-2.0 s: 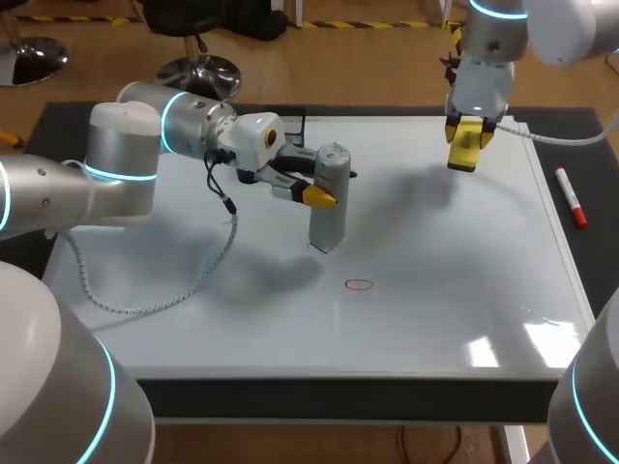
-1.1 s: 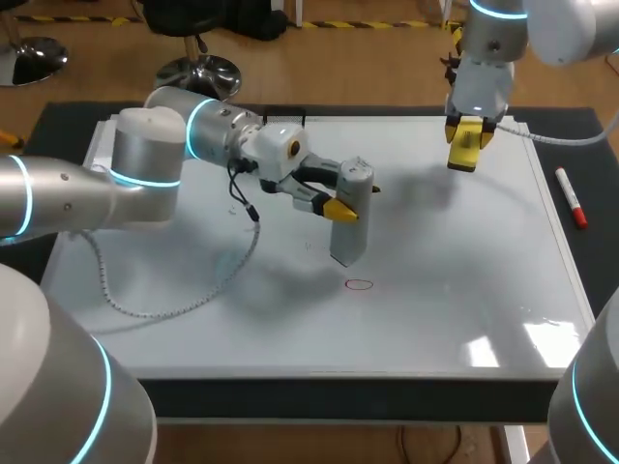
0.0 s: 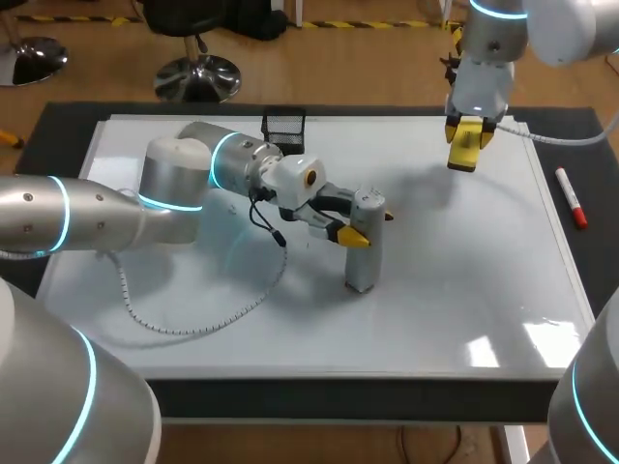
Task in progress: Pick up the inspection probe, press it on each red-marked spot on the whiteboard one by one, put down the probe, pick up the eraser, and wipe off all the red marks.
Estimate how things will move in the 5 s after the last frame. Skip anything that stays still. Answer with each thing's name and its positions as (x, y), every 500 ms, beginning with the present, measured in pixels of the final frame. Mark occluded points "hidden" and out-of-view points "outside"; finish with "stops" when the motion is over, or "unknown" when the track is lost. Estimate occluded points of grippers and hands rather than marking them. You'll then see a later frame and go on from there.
gray inspection probe: (366, 240) (365, 240) (364, 241) (364, 235) (355, 217) (320, 195) (280, 174) (258, 159) (248, 153) (243, 151) (242, 150)
robot's left gripper: (376, 225) (375, 227) (375, 227) (373, 226) (371, 203) (329, 180) (286, 157) (265, 139) (252, 135) (248, 130) (247, 131)

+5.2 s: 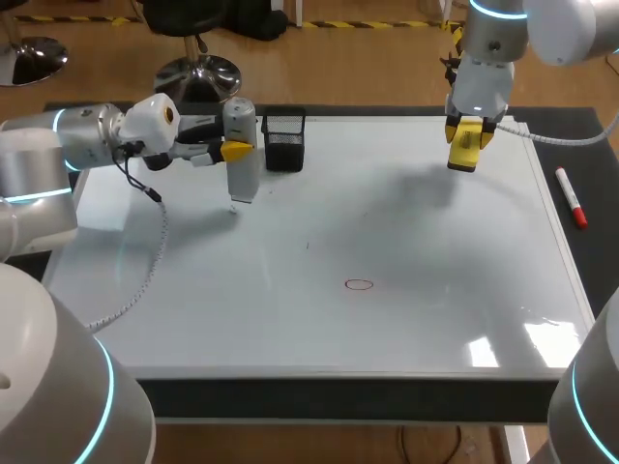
yellow eraser: (466, 144) (434, 169) (401, 193) (368, 218) (357, 240) (346, 263) (338, 278) (336, 281) (336, 285) (340, 289) (356, 293)
robot's right gripper: (468, 141) (442, 148) (407, 179) (370, 211) (351, 241) (341, 263) (338, 266) (337, 275) (335, 280) (340, 281) (358, 285)

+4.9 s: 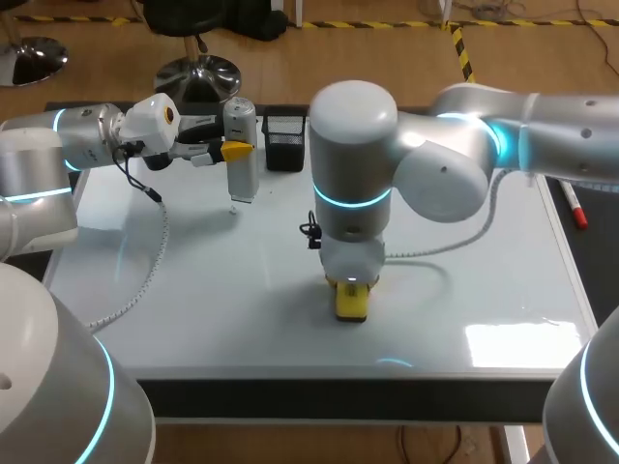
yellow eraser: (352, 292) (372, 296) (377, 290) (381, 280) (386, 254) (389, 231) (392, 208) (393, 185) (386, 159) (377, 150) (377, 154)
robot's right gripper: (353, 284) (374, 288) (384, 288) (382, 274) (386, 248) (387, 233) (395, 208) (393, 178) (386, 152) (377, 146) (376, 151)

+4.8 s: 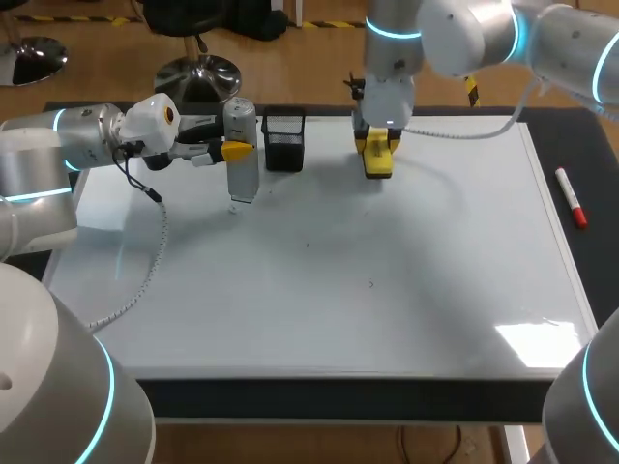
robot's right gripper: (377, 150) (377, 152) (378, 157) (380, 156) (386, 144) (407, 114) (430, 90) (441, 81) (449, 75) (454, 74) (456, 73)

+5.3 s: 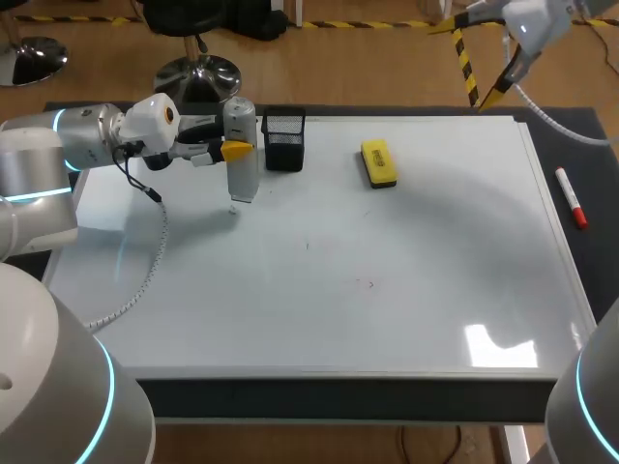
gray inspection probe: (242, 150) (246, 132) (252, 98) (264, 78) (281, 74) (282, 79) (283, 86) (284, 97) (283, 108) (284, 114) (285, 116)
robot's left gripper: (247, 131) (250, 112) (258, 78) (268, 58) (287, 54) (289, 60) (289, 66) (289, 77) (288, 88) (289, 95) (290, 96)

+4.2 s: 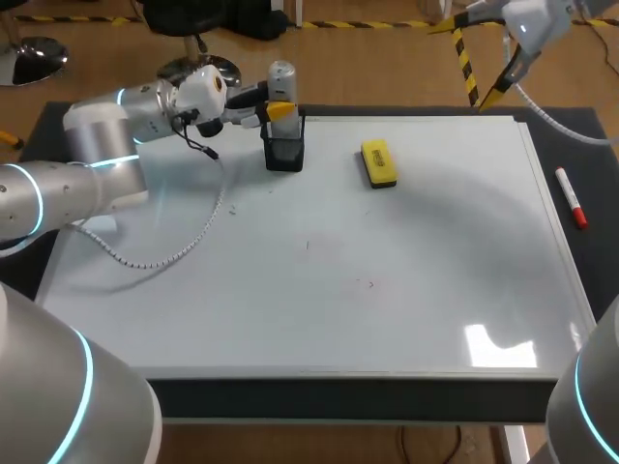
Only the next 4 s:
robot's left gripper: (288, 92) (290, 95) (291, 97) (292, 99) (292, 98) (290, 99) (288, 97) (286, 89) (273, 79)

